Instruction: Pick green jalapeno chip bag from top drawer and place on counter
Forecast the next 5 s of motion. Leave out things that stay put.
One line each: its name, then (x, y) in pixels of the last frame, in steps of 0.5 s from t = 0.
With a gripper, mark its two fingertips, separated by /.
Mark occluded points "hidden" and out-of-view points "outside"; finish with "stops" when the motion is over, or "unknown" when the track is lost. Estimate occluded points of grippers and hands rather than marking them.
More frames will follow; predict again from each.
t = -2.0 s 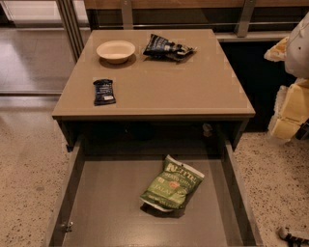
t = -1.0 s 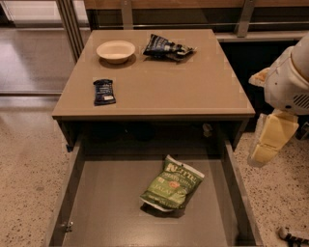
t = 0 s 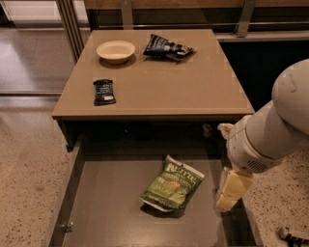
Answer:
green jalapeno chip bag: (172, 185) (172, 185) (172, 185) (172, 185) (172, 185) (172, 185) (172, 185) (172, 185) (170, 187) (169, 189) (169, 190)
robot gripper: (218, 127)/(220, 208) (211, 138)/(211, 217) (203, 149)/(203, 225) (194, 158)/(193, 231) (181, 162)/(180, 234) (173, 168)/(171, 238) (173, 174)/(170, 243) (172, 180)/(170, 239) (171, 185)/(168, 225) (170, 189)/(167, 214) (170, 191)/(168, 212)

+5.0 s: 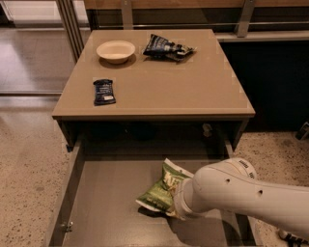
green jalapeno chip bag: (169, 190) (168, 190) (162, 193) (159, 178) (156, 163) (156, 143) (154, 123) (150, 102) (143, 89) (149, 86) (150, 89)
robot gripper: (170, 191)/(168, 212) (170, 191)/(168, 210) (168, 184)/(168, 201) (167, 166)/(168, 185) (165, 151)/(167, 170) (167, 131)/(169, 151) (164, 109)/(168, 128) (159, 86)/(163, 105) (149, 69)/(153, 89) (154, 67)/(157, 85) (154, 70)/(157, 88)

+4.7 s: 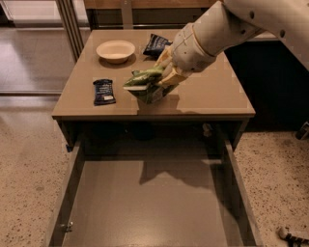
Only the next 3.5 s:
green jalapeno chip bag: (151, 85) (150, 90) (149, 84) (148, 78) (150, 81) (150, 84) (150, 86) (148, 90)
robot gripper: (154, 66)/(158, 84) (153, 73)/(157, 90) (152, 67)/(155, 84) (151, 61)/(155, 77) (152, 64)/(156, 80) (153, 66)/(156, 82) (151, 68)/(156, 84) (146, 60)/(159, 96)

